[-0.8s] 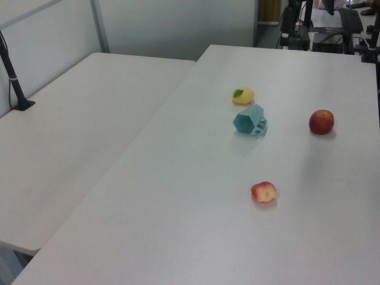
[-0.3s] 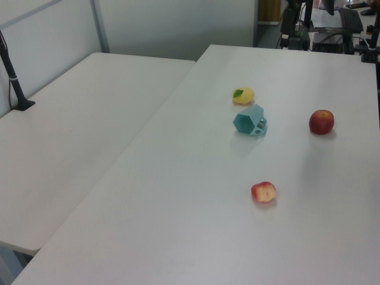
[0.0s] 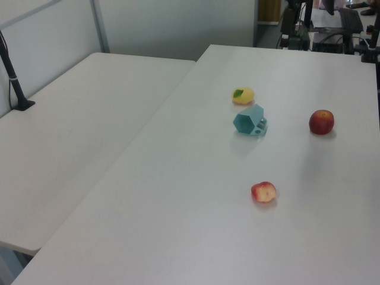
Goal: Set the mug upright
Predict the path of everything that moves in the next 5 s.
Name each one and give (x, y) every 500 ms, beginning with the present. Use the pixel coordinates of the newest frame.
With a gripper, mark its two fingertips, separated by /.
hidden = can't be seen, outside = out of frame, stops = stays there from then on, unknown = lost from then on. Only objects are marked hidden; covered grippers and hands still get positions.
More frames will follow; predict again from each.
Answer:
robot gripper: (284, 46)/(292, 39) (284, 46)/(292, 39) (284, 46)/(292, 39) (282, 50)/(290, 41) (268, 62)/(278, 50) (253, 79)/(266, 62) (245, 100)/(253, 86) (239, 117)/(245, 106) (239, 124)/(244, 115) (244, 125)/(248, 118) (248, 122)/(251, 117)

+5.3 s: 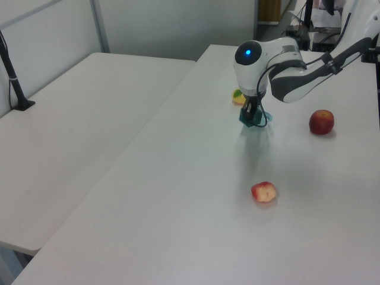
teal hexagonal mug: (254, 114) (256, 109) (251, 104) (245, 105) (239, 110) (240, 119) (239, 125) stops
robot gripper: (248, 119)/(251, 115) (249, 111)/(252, 108) (248, 97)/(251, 94) (243, 97)/(247, 94) (238, 101)/(243, 98) (238, 110)/(244, 107) (236, 116)/(243, 112) (233, 113)/(241, 103) (249, 86)/(259, 75) (273, 55)/(284, 47) (281, 45)/(293, 37)

